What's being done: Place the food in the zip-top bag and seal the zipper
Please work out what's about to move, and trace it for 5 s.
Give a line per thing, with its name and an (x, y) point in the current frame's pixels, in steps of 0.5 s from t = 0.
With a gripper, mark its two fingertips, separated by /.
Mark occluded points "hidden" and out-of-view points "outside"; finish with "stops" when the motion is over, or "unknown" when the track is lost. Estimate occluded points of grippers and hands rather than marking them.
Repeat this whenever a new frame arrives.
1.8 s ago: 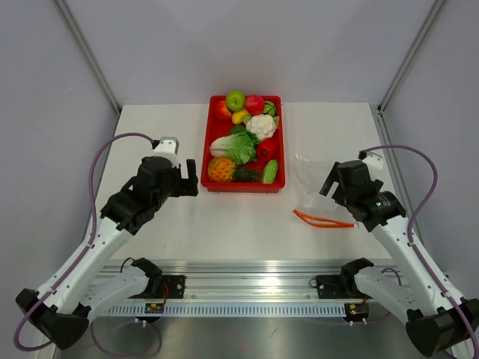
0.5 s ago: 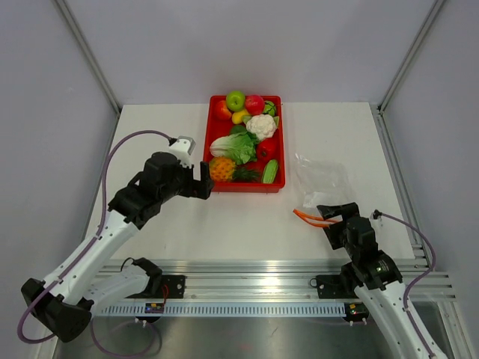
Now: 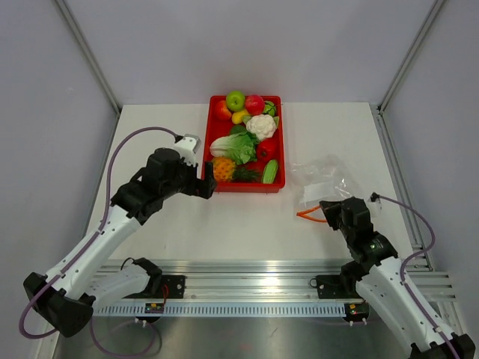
clear zip-top bag with orange zipper: (326, 189) (324, 172) (319, 168) (316, 169) (310, 167) (307, 159) (308, 161) (309, 162) (313, 169) (318, 186) (317, 187)
robot's left gripper: (192, 175)/(217, 183) (234, 168)/(255, 183) (272, 171)/(292, 187) (281, 173)/(300, 187) (293, 180)/(293, 180) (289, 163)/(289, 163) (294, 164)/(294, 164) (287, 172)/(287, 172) (281, 174)/(297, 176) (248, 158)/(267, 160) (238, 144)/(258, 149)
robot's right gripper: (322, 203)/(322, 203) (318, 170)/(318, 170) (304, 168)/(304, 168) (299, 167)/(299, 167) (296, 168)/(302, 172) (321, 156)/(339, 168) (321, 161)/(342, 173) (335, 163)/(335, 163) (334, 152)/(334, 152) (323, 165)/(323, 165) (322, 164)/(322, 164)

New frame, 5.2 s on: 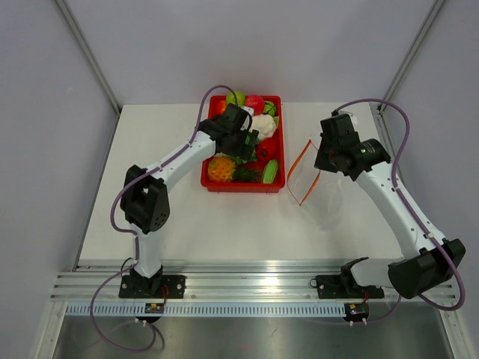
clear zip-top bag with orange zipper: (317, 187) (316, 187) (315, 189) (315, 190) (317, 192) (317, 192) (318, 193) (314, 192) (308, 189) (304, 186) (300, 184)
red bell pepper: (266, 150) hidden hidden (266, 150) (266, 150) (266, 150) (266, 150) (268, 124) (281, 149) (287, 166) (287, 174)
robot's left gripper: (227, 150)/(248, 157) (247, 163)/(265, 177) (244, 155)/(261, 168) (261, 136)/(278, 148) (260, 140)/(277, 151) (259, 145)/(276, 155) (260, 146)/(274, 153) (254, 121)/(270, 129) (268, 148)/(281, 154) (275, 163)/(287, 168) (277, 171)/(289, 175)
robot's right gripper: (321, 164)/(321, 164) (321, 165)/(321, 165) (322, 167)/(322, 167) (324, 169)/(324, 169) (326, 171)/(326, 171) (326, 171)/(326, 171) (326, 171)/(326, 171) (320, 169)/(320, 169) (312, 166)/(312, 166) (307, 162)/(307, 162) (303, 162)/(303, 162)

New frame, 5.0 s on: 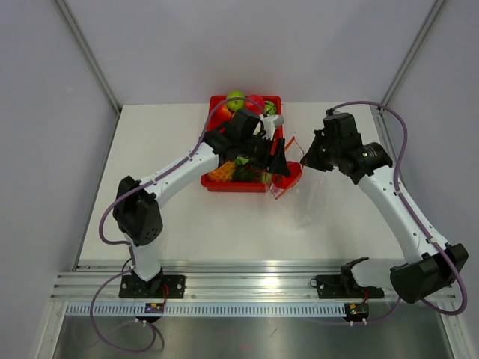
clear zip-top bag with orange zipper: (299, 184) (301, 188) (298, 188) (299, 188) (307, 165) (302, 182) (302, 176) (302, 181) stops
red bell pepper: (287, 174) (313, 198) (306, 200) (307, 200) (305, 177) (299, 189) (305, 186) (307, 191) stops
robot's left gripper: (277, 171)/(290, 174) (275, 165)/(293, 172) (261, 172)/(279, 178) (278, 181)/(278, 181) (287, 167)/(287, 167) (282, 178)/(282, 178) (282, 168)/(282, 168) (253, 154)/(272, 160) (225, 134)/(243, 149) (235, 142)/(247, 159) (242, 142)/(244, 144)
robot's right gripper: (303, 161)/(303, 161) (303, 164)/(303, 164) (303, 164)/(303, 164) (317, 171)/(317, 171) (338, 166)/(338, 166) (332, 174)/(332, 174) (322, 156)/(322, 156) (318, 160)/(318, 160) (316, 159)/(316, 159) stops

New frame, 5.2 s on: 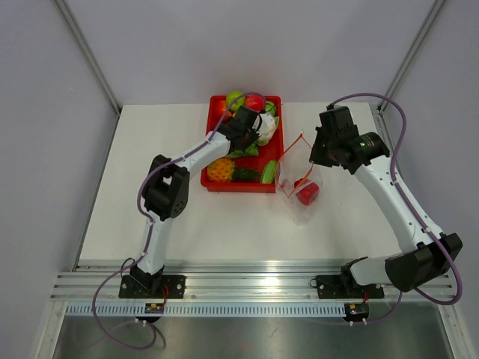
clear zip-top bag with orange zipper: (300, 181) (300, 181) (298, 182) (293, 185) (290, 186) (288, 187) (286, 185) (287, 182) (291, 181) (289, 183) (284, 186)
red bell pepper: (307, 191) (307, 191) (306, 191) (304, 194) (301, 193) (300, 191) (300, 189) (302, 185) (310, 184) (307, 190) (300, 198)
green and white lettuce: (237, 144) (235, 113) (253, 113) (277, 127) (281, 136) (281, 145) (278, 155) (276, 166) (277, 172) (274, 176) (271, 176)
robot's left gripper: (242, 141)/(242, 141) (229, 107)/(229, 107) (234, 107)/(234, 107) (259, 123)/(259, 123) (266, 134)/(266, 134) (269, 143)/(269, 143) (267, 150)/(267, 150) (265, 163)/(265, 163) (270, 165)/(272, 167) (259, 164)/(269, 172) (237, 175)/(248, 178)
robot's right gripper: (313, 159)/(313, 159) (311, 160)/(311, 160) (306, 161)/(306, 161) (303, 159)/(303, 159) (303, 156)/(303, 156) (299, 155)/(299, 155) (295, 157)/(295, 157) (289, 153)/(289, 153) stops

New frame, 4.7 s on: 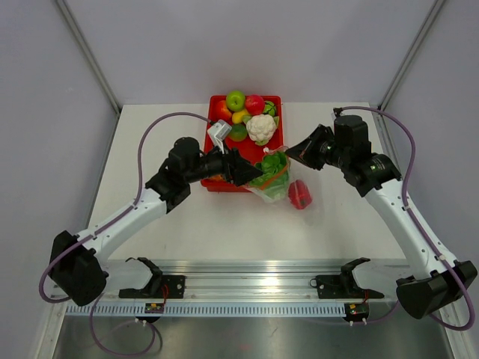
clear zip-top bag with orange zipper: (286, 185) (283, 186) (284, 186) (283, 186) (283, 186) (283, 187) (297, 184) (302, 197) (305, 199) (308, 205) (304, 201)
red bell pepper: (299, 194) (300, 200) (301, 199) (298, 201) (296, 202) (292, 203) (296, 206) (295, 218) (301, 222) (306, 230) (296, 223)
green and white lettuce: (272, 176) (270, 176) (274, 176) (277, 176) (279, 176) (281, 176) (298, 178) (305, 193) (308, 197) (311, 202) (306, 199)
robot's left gripper: (251, 163)/(262, 171) (237, 180)/(247, 180) (240, 182)/(248, 181) (235, 174)/(242, 172) (241, 166)/(246, 164) (253, 171)/(253, 171) (281, 170)/(281, 170) (300, 191)/(300, 191) (299, 200)/(299, 200) (304, 192)/(304, 192) (301, 183)/(301, 183)
robot's right gripper: (287, 152)/(287, 152) (287, 153)/(287, 153) (288, 153)/(288, 153) (289, 152)/(289, 152) (289, 153)/(289, 153) (289, 153)/(289, 153) (310, 150)/(310, 150) (320, 167)/(320, 167) (318, 186)/(318, 186) (320, 185)/(320, 185) (328, 182)/(328, 182)

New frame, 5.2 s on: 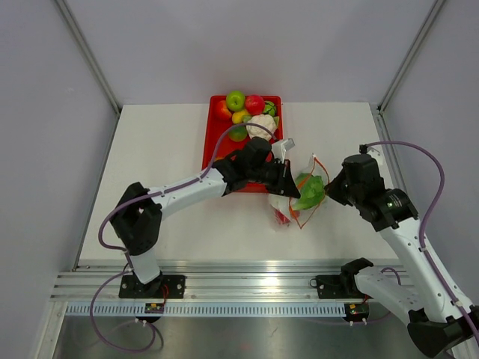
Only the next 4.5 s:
clear zip-top bag with orange zipper: (299, 194) (313, 204) (312, 204) (318, 192) (317, 198) (317, 201) (308, 206) (309, 205) (318, 202) (303, 209)
red bell pepper: (285, 214) (310, 230) (309, 233) (318, 222) (316, 224) (317, 229) (305, 235) (305, 232) (313, 226) (296, 237)
green and white lettuce: (301, 194) (315, 203) (315, 205) (320, 193) (319, 199) (319, 201) (310, 204) (311, 202) (319, 198) (307, 209)
robot's left gripper: (300, 195)/(300, 195) (300, 193)/(300, 193) (302, 193)/(302, 193) (308, 181)/(308, 181) (306, 180)/(306, 180) (305, 200)/(305, 200) (301, 195)/(301, 195) (300, 209)/(300, 209) (310, 185)/(310, 185) (296, 199)/(307, 205)
robot's right gripper: (327, 187)/(327, 187) (325, 184)/(331, 188) (330, 198)/(330, 198) (329, 188)/(329, 188) (331, 176)/(331, 176) (329, 187)/(329, 187) (329, 189)/(329, 189) (323, 199)/(323, 199) (326, 186)/(326, 186) (325, 194)/(325, 194)

